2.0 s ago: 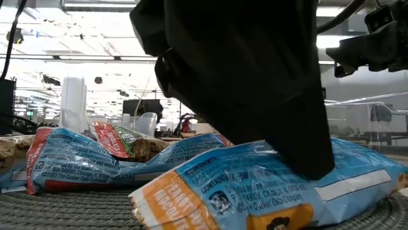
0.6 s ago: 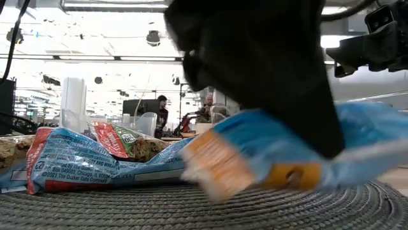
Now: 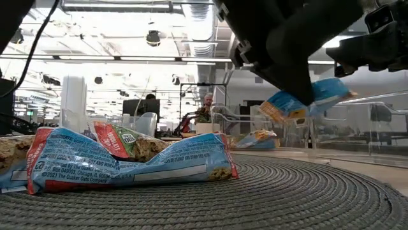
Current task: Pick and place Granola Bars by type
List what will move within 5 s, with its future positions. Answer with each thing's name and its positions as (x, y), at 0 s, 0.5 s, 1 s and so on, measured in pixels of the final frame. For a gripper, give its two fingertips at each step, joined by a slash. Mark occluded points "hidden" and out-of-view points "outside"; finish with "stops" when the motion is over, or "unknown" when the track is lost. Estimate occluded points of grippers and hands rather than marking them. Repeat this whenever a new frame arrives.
blue and orange granola bar: (307, 100) (278, 97) (263, 87) (249, 93) (244, 112) (241, 119) (240, 129) (240, 132) stops
robot's left gripper: (312, 100)/(312, 100) (281, 96)/(281, 96) (260, 85)/(260, 85) (246, 89)/(246, 89) (245, 114)/(245, 114) (242, 118)/(242, 118) (240, 115)/(242, 121) (239, 116)/(242, 121) (243, 93)/(245, 97) (245, 87)/(245, 87) (167, 88)/(160, 87)

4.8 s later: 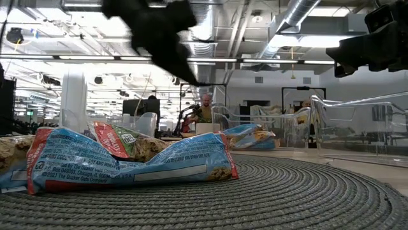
robot's left gripper: (205, 86)/(202, 85) (129, 89)/(118, 87) (98, 96)/(84, 93) (100, 83)/(86, 81) (93, 56)/(77, 53) (97, 48)/(83, 43) (101, 53)/(89, 48) stops
robot's right gripper: (338, 45)/(327, 51) (338, 46)/(327, 51) (338, 46)/(327, 51) (338, 46)/(327, 51) (338, 46)/(327, 51) (338, 46)/(327, 51) (338, 46)/(327, 51) (338, 46)/(327, 51) (338, 34)/(327, 43) (316, 32)/(309, 43) (261, 38)/(256, 46)

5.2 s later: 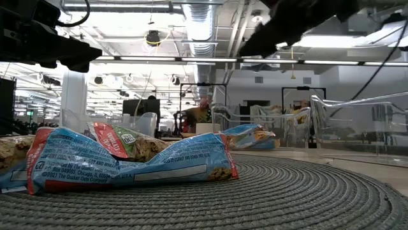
blue and red granola bar: hidden hidden hidden hidden hidden hidden hidden hidden (153, 135) (181, 93) (243, 62)
blue, green and red granola bar: (45, 163) (45, 163) (45, 163) (45, 163) (45, 163) (45, 163) (45, 163) (49, 162) (54, 160) stops
robot's right gripper: (244, 46)/(238, 52) (219, 55)/(212, 57) (201, 62)/(190, 59) (209, 98)/(196, 91) (173, 99)/(165, 92) (177, 114)/(167, 104) (168, 147)/(159, 133) (158, 162)/(150, 149) (157, 156)/(156, 153) (182, 94)/(181, 93) (252, 51)/(252, 51)

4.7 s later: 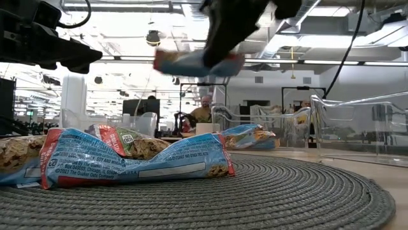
blue and red granola bar: (199, 64) (272, 61) (326, 63) (359, 75) (371, 97) (375, 131) (377, 147) stops
robot's right gripper: (206, 65)/(206, 65) (292, 57)/(291, 57) (332, 57)/(331, 57) (369, 74)/(368, 74) (373, 96)/(372, 96) (378, 116)/(375, 116) (380, 120)/(367, 118) (362, 72)/(349, 74) (322, 35)/(313, 44) (266, 51)/(256, 58) (210, 75)/(197, 73)

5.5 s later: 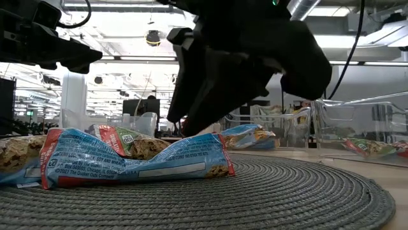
blue and red granola bar: (377, 148) (377, 148) (377, 148) (377, 148) (377, 148) (377, 148) (377, 148) (375, 147) (368, 147) (365, 147) (364, 147)
green and red granola bar: (150, 148) (159, 149) (164, 147) (216, 109) (268, 71) (312, 86) (357, 101) (382, 117) (378, 136) (379, 145) (383, 148)
blue and red granola bar: (136, 162) (143, 162) (145, 162) (147, 163) stops
robot's right gripper: (186, 133)/(173, 120) (204, 157)/(187, 143) (196, 161)/(186, 151) (207, 141)/(207, 141) (283, 74)/(282, 74) (346, 49)/(345, 49) (395, 75)/(395, 75) outside (393, 137)/(391, 137) (396, 135)/(385, 134) (390, 103)/(374, 103)

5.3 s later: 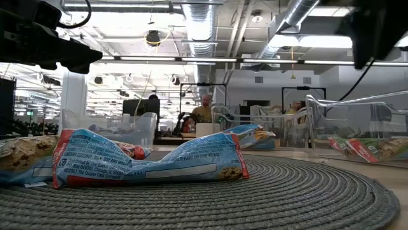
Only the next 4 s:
blue and red granola bar: (149, 163) (149, 163) (149, 163) (149, 163) (149, 163) (149, 163) (160, 117) (175, 63) (277, 26)
robot's right gripper: (379, 62)/(360, 70) (333, 25)/(303, 40) (224, 57)/(206, 59) (192, 137)/(174, 124) (201, 169)/(180, 151) (204, 176)/(187, 160) (188, 167)/(183, 162) (219, 73)/(214, 75) (312, 21)/(306, 24)

